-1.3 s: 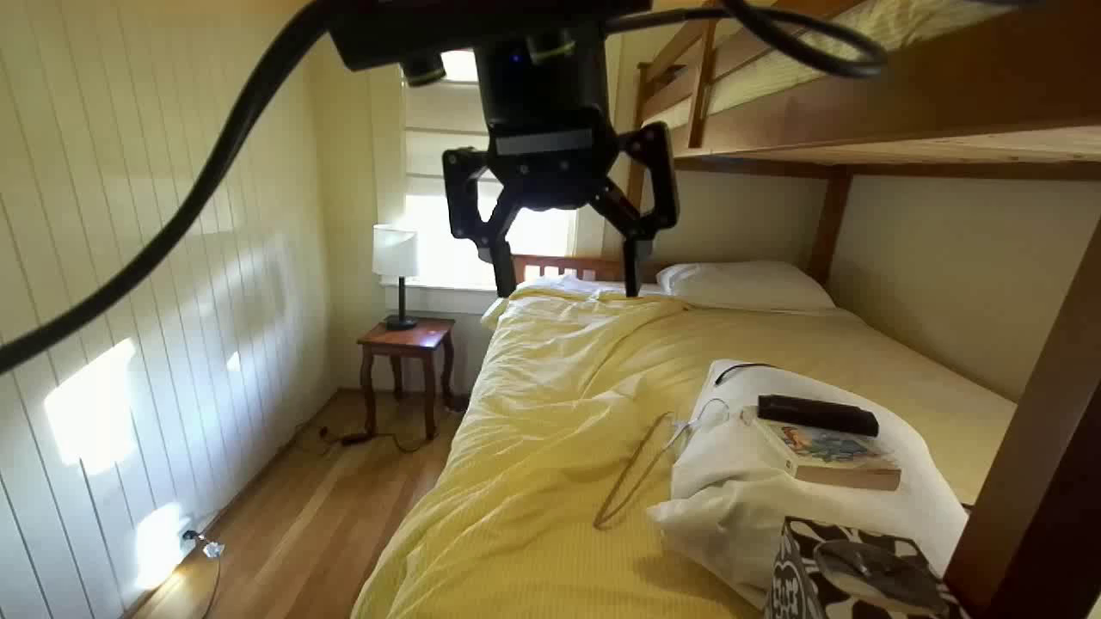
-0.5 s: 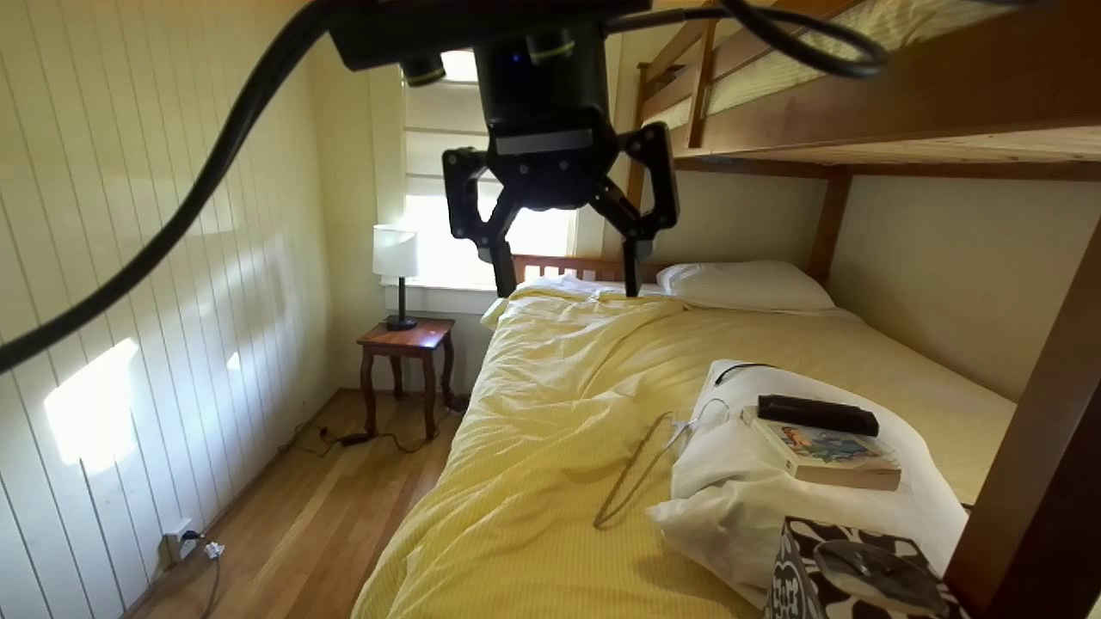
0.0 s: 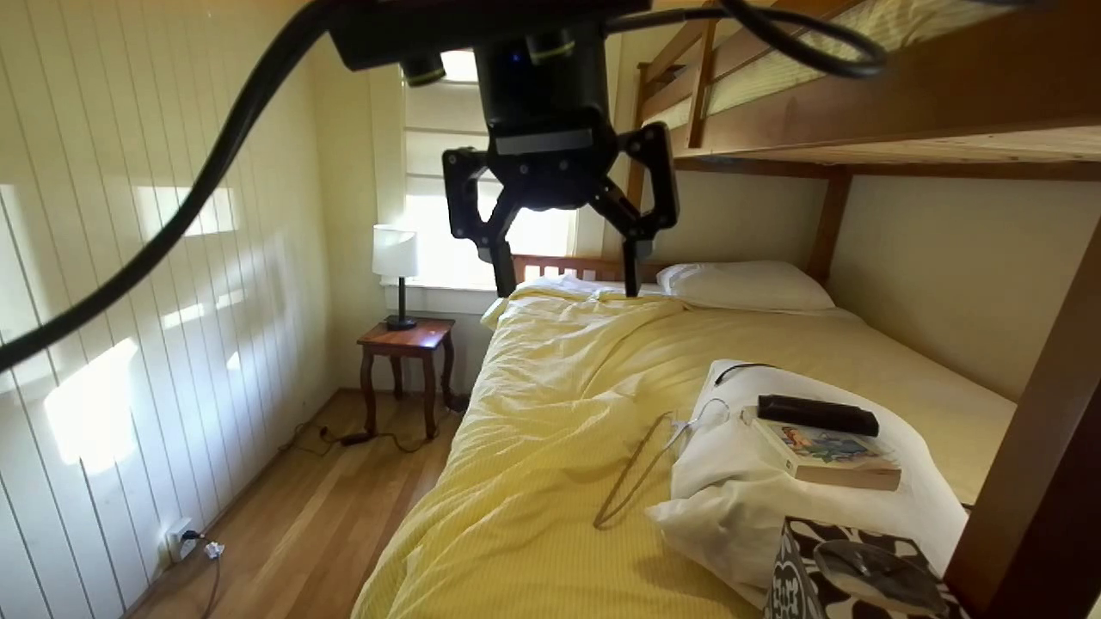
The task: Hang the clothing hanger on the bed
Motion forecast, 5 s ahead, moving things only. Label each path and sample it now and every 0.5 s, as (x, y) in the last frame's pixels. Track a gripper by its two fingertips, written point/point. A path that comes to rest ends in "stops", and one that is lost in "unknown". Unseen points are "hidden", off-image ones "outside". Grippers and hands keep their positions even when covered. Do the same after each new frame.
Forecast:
gripper: (637, 291)/(521, 293) (681, 294)/(579, 296) (689, 325)/(608, 322) (708, 372)/(632, 367) (694, 412)/(625, 398) (674, 474)/(617, 454) (674, 479)/(620, 458) (671, 496)/(620, 472) (652, 500)/(604, 477) (649, 509)/(601, 485) (633, 495)/(587, 474)

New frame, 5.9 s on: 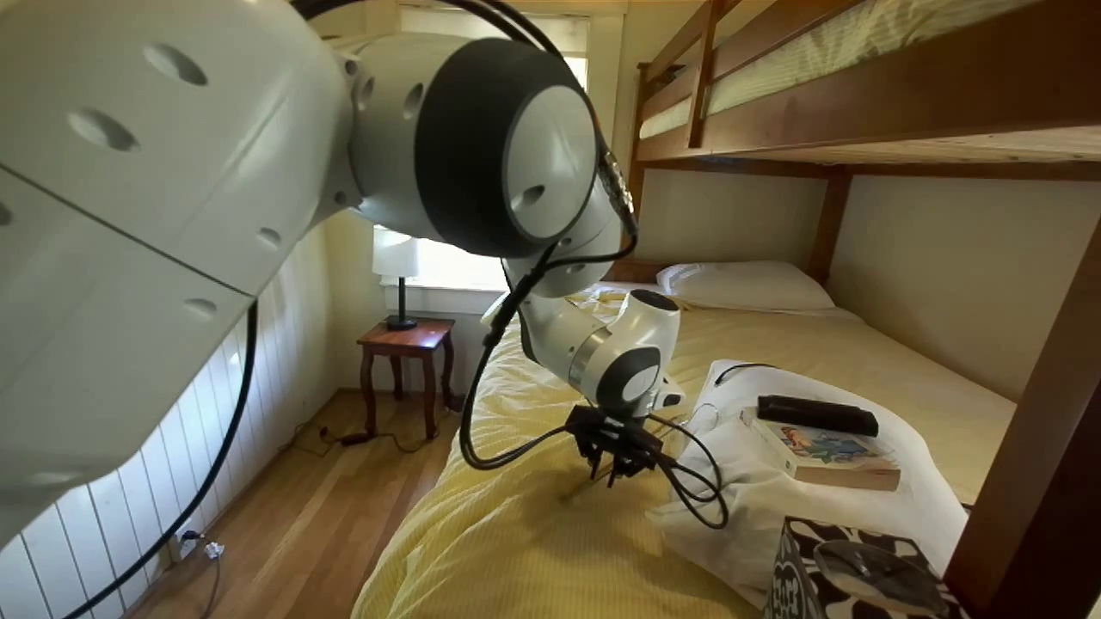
wire clothing hanger: (638, 454) (633, 418) (645, 400) (657, 383) (669, 366) (695, 385) (740, 377) (756, 294) (753, 240) (738, 223) (725, 208)
gripper: (611, 485)/(594, 478) (614, 445)/(612, 445) (624, 412)/(622, 411) (680, 382)/(678, 381) (664, 382)/(662, 381) (697, 390)/(693, 390) (747, 373)/(743, 373) (772, 290)/(768, 291) (757, 235)/(753, 235) (729, 224)/(726, 224) (723, 186)/(720, 186)

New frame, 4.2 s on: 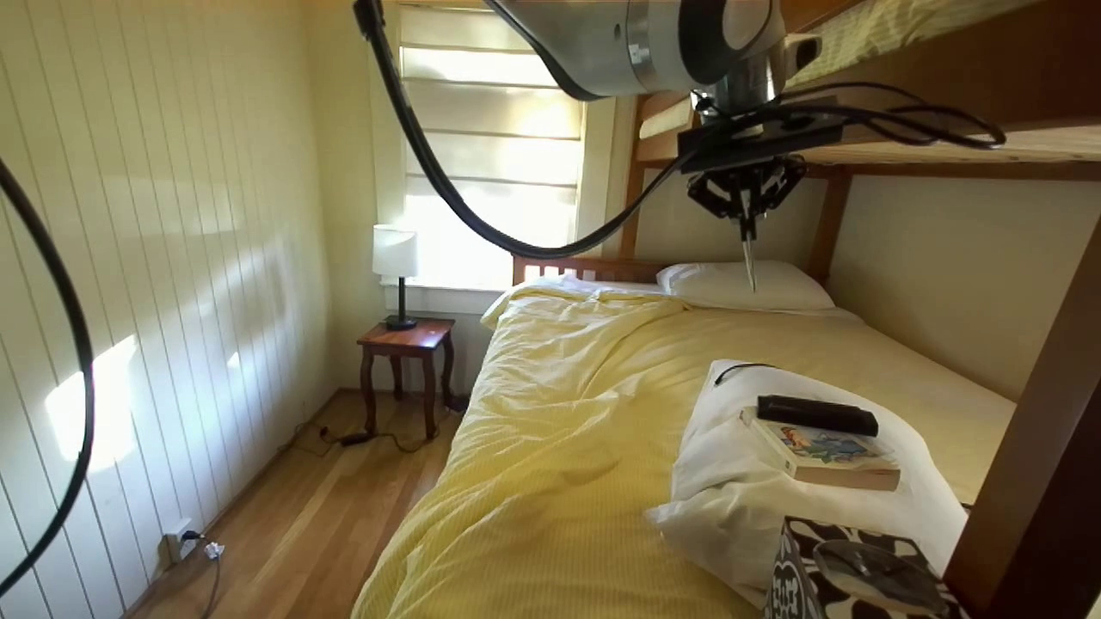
wire clothing hanger: (745, 232) (733, 217) (721, 202) (715, 193) (713, 187) (712, 183) (718, 184) stops
gripper: (753, 237)/(749, 238) (723, 200)/(720, 200) (730, 197)/(727, 197) (725, 180)/(722, 179) (726, 184)/(723, 183) (718, 188)/(716, 186) (722, 193)/(719, 192) (738, 187)/(736, 186) stops

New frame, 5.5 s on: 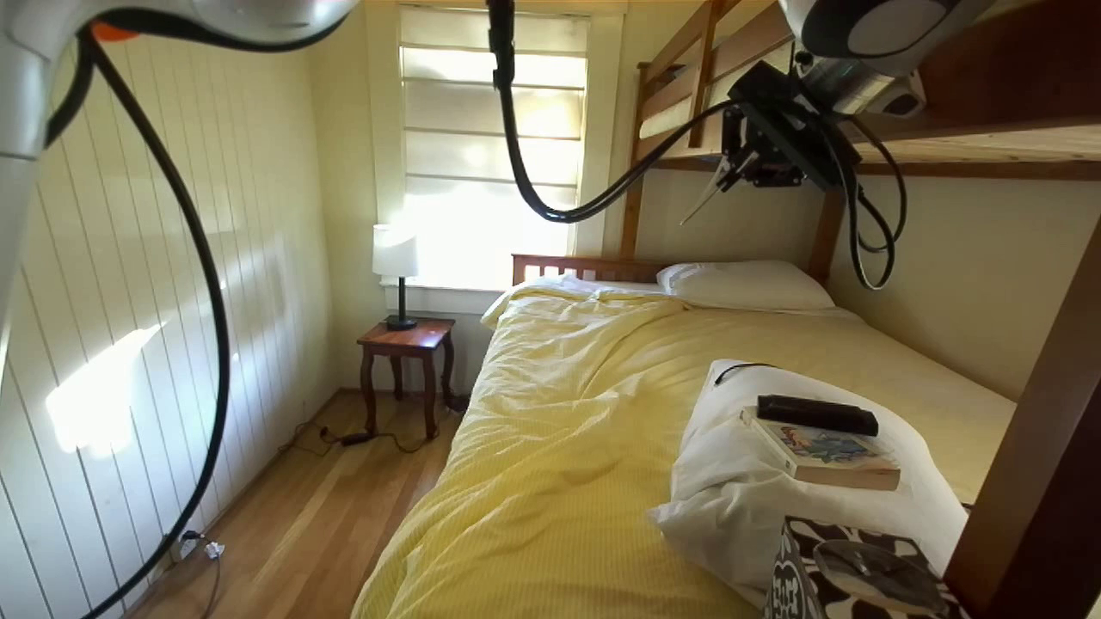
wire clothing hanger: (719, 182) (703, 194) (710, 184) (719, 169) (726, 173) (722, 183) (712, 194) (713, 192) (699, 183) (701, 167) (686, 158)
gripper: (726, 192)/(724, 190) (705, 204)/(703, 202) (712, 194)/(710, 192) (723, 178)/(721, 176) (728, 183)/(727, 180) (726, 195)/(724, 193) (712, 216)/(710, 214) (714, 204)/(712, 202) (694, 201)/(692, 199) (677, 163)/(675, 161) (678, 167)/(675, 166)

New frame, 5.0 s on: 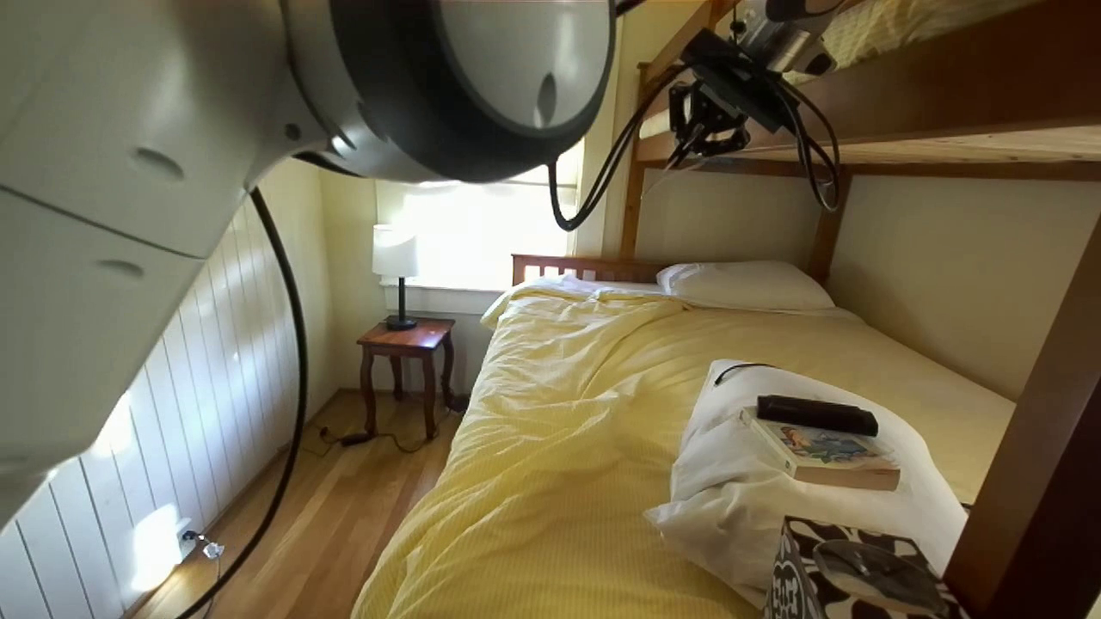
wire clothing hanger: (686, 158) (675, 154) (712, 146) (711, 140) (709, 133) (704, 136) (699, 140) (700, 149) (699, 157) (697, 166) (692, 179)
gripper: (678, 167)/(675, 166) (672, 167)/(670, 165) (717, 156)/(715, 154) (715, 158)/(713, 156) (710, 137)/(708, 135) (710, 133)/(708, 131) (705, 141)/(703, 139) (699, 150)/(698, 148) (699, 160)/(698, 158) (695, 176)/(694, 174) (683, 190)/(683, 188)

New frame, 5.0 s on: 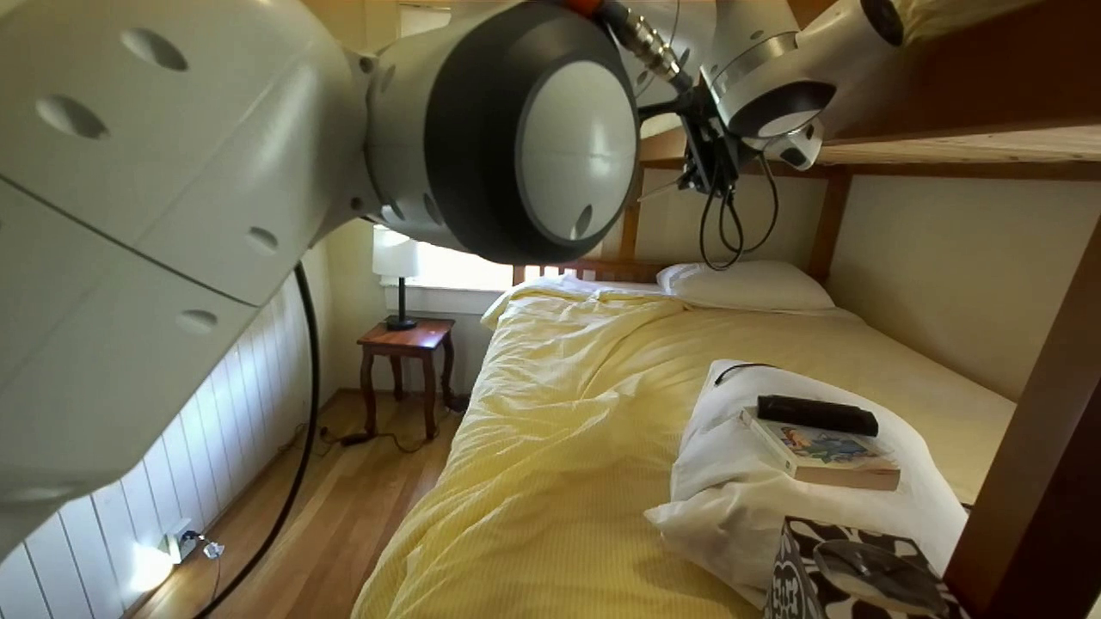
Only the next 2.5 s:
wire clothing hanger: (692, 179) (703, 192) (724, 201) (742, 204) stops
gripper: (683, 190)/(683, 188) (685, 207)/(681, 194) (690, 271)/(675, 238) (766, 285)/(727, 253) (780, 267)/(719, 249) unknown

